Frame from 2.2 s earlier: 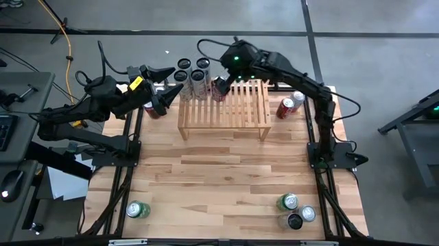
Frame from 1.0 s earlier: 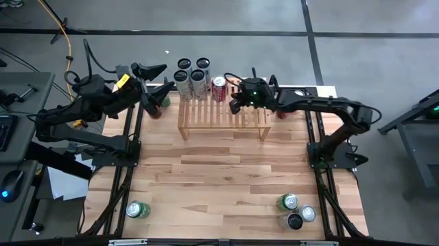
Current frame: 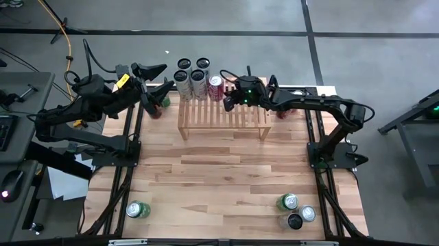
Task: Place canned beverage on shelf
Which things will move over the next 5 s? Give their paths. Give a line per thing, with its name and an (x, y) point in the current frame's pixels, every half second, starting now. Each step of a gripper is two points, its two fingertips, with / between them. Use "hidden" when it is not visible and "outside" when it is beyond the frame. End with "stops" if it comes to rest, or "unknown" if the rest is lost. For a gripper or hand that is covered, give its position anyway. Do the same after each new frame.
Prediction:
dark pink soda can: (152, 109) (152, 109) (152, 109) (152, 109) (152, 109) (152, 109) (152, 109) (152, 110) (148, 112) (146, 120) (145, 127)
robot's left gripper: (167, 65)/(174, 81) (167, 66)/(175, 83) (154, 65)/(170, 74) (136, 94)/(154, 97) (137, 105)/(154, 105) (139, 105)/(155, 103) (143, 108)/(158, 106) (144, 109)/(155, 108) (143, 111)/(152, 112) (135, 114)/(143, 117) (142, 131)/(144, 135)
robot's right gripper: (225, 93)/(225, 93) (246, 93)/(246, 93) (264, 87)/(264, 87) (259, 92)/(259, 92) (258, 92)/(258, 92) (258, 92)/(258, 92) (258, 92)/(258, 92) (258, 93)/(258, 93) (258, 92)/(258, 92) (258, 92)/(258, 92) (258, 96)/(258, 96)

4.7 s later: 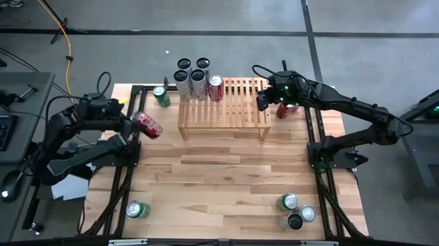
dark pink soda can: (146, 125) (144, 128) (171, 109) (189, 121) (207, 133) (210, 137) (212, 141) (215, 138) (223, 135) (238, 134) (239, 130)
robot's left gripper: (139, 122)/(145, 126) (140, 123)/(140, 128) (167, 103)/(165, 111) (203, 126)/(195, 141) (205, 122)/(199, 138) (211, 128)/(204, 144) (212, 129)/(205, 145) (216, 124)/(210, 140) (216, 122)/(210, 142) (200, 118)/(199, 139) (208, 113)/(211, 130)
robot's right gripper: (258, 92)/(258, 92) (257, 102)/(257, 102) (250, 113)/(250, 113) (239, 111)/(239, 111) (238, 129)/(233, 121) (226, 143)/(220, 129) (222, 155)/(214, 142) (220, 155)/(213, 142) (223, 153)/(216, 143) (243, 143)/(239, 132) (232, 133)/(232, 122)

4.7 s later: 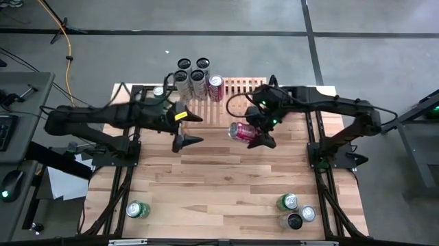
dark pink soda can: (245, 133) (235, 127) (224, 121) (219, 117) (218, 116) (217, 117) (218, 117) (220, 116) (222, 115) stops
robot's left gripper: (203, 121)/(203, 140) (214, 108)/(218, 125) (218, 103)/(221, 120) (219, 105)/(221, 122) (225, 106)/(227, 123) (227, 110)/(229, 124) (221, 105)/(224, 118) (218, 111)/(223, 123) (226, 108)/(231, 120) stops
robot's right gripper: (248, 147)/(245, 135) (224, 126)/(226, 115) (215, 128)/(217, 117) (211, 130)/(212, 119) (211, 129)/(212, 118) (211, 130)/(212, 118) (216, 130)/(217, 114) (224, 113)/(230, 99) (218, 113)/(228, 101) (215, 114)/(226, 104) (216, 113)/(224, 105)

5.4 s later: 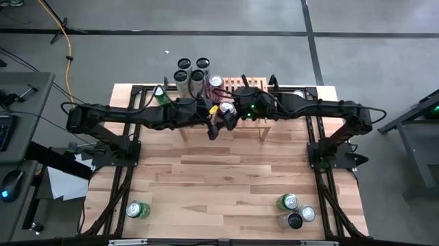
dark pink soda can: (226, 114) (236, 93) (243, 85) (233, 97) (221, 104) (216, 102) stops
robot's left gripper: (224, 105)/(231, 122) (205, 96)/(212, 114) (179, 77)/(183, 96) (178, 76)/(184, 94) (177, 74)/(183, 91) (177, 74)/(183, 91) (177, 74)/(183, 91) (177, 74)/(183, 91) (177, 75)/(183, 92) (180, 84)/(187, 103) (181, 99)/(184, 114)
robot's right gripper: (219, 112)/(228, 104) (236, 91)/(246, 84) (234, 73)/(244, 65) (225, 107)/(234, 98) (213, 101)/(223, 93) (209, 99)/(219, 91) (210, 99)/(220, 91) (208, 99)/(221, 89) (227, 101)/(238, 86) (260, 113)/(272, 102) (267, 112)/(276, 102)

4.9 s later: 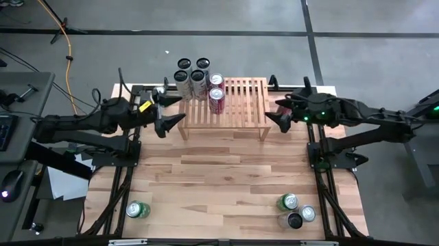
robot's left gripper: (182, 98)/(186, 114) (172, 93)/(177, 105) (165, 89)/(173, 94) (173, 88)/(173, 88) (179, 91)/(179, 91) (179, 91)/(179, 91) (168, 87)/(168, 87) (162, 83)/(162, 83) (162, 84)/(162, 84) stops
robot's right gripper: (265, 112)/(275, 102) (267, 112)/(277, 102) (268, 110)/(278, 101) (263, 112)/(274, 103) (262, 113)/(273, 103) (262, 113)/(273, 103) (286, 101)/(302, 102) (289, 94)/(305, 100) (283, 94)/(299, 99) (281, 102)/(295, 108) (281, 101)/(295, 108)

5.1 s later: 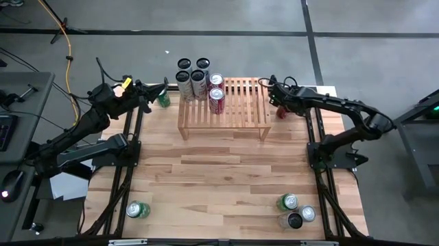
red soda can: (285, 108) (285, 109) (287, 98) (271, 89) (251, 93) (246, 97) (245, 98) (244, 98) (244, 98) (245, 98) (248, 100)
robot's right gripper: (280, 102)/(295, 108) (283, 104)/(294, 108) (285, 96)/(297, 99) (271, 79)/(284, 77) (245, 95)/(254, 86) (243, 98)/(254, 91) (240, 99)/(251, 92) (237, 99)/(252, 90) (242, 91)/(255, 80) (247, 94)/(253, 77) (248, 98)/(252, 80)

